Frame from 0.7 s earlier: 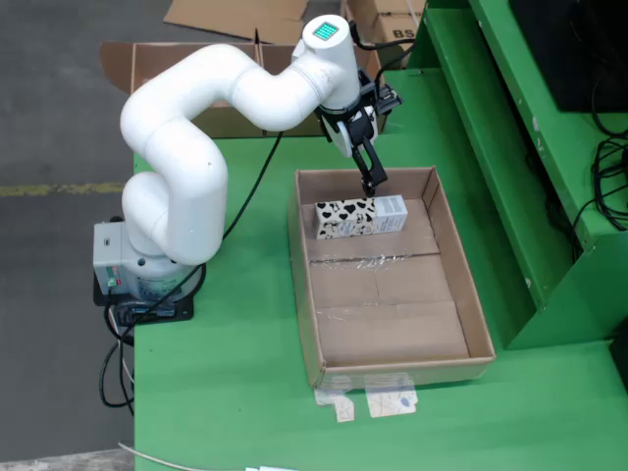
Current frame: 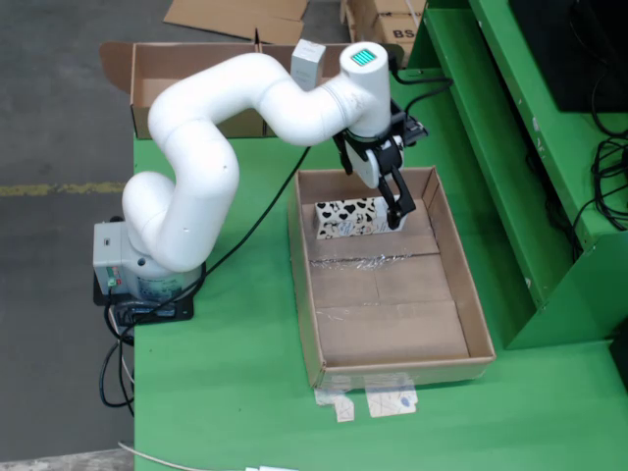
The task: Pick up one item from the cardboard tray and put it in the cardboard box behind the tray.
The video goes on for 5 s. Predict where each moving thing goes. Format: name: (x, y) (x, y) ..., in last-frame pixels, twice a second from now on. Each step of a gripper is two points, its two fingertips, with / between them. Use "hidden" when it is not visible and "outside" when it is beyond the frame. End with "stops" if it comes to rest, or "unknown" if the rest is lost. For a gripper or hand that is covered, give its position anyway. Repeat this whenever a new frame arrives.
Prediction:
black two-finger gripper: (394, 227)/(349, 174) (404, 228)/(360, 176) (414, 229)/(370, 178) (429, 219)/(383, 168) (448, 197)/(403, 146) (458, 184)/(413, 133) (458, 184)/(413, 132) (457, 185)/(412, 134) (447, 193)/(403, 140) (439, 203)/(396, 148) (436, 211)/(392, 155)

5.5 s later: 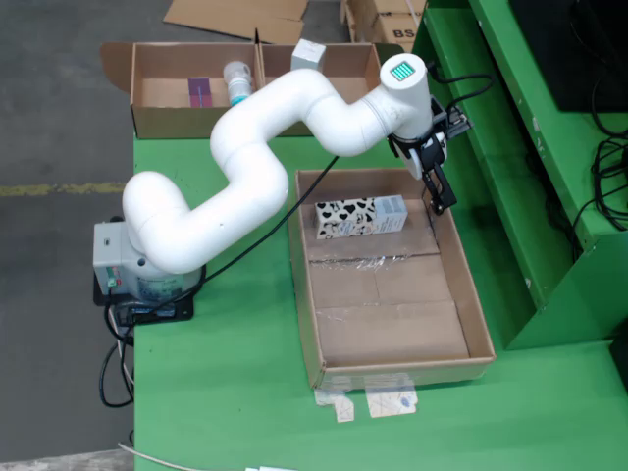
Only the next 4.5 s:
black two-finger gripper: (439, 213)/(396, 157) (439, 216)/(397, 160) (439, 219)/(399, 163) (435, 220)/(396, 163) (414, 218)/(379, 157) (393, 233)/(359, 171) (396, 241)/(362, 179) (404, 251)/(370, 190) (441, 256)/(401, 200) (466, 255)/(422, 205)

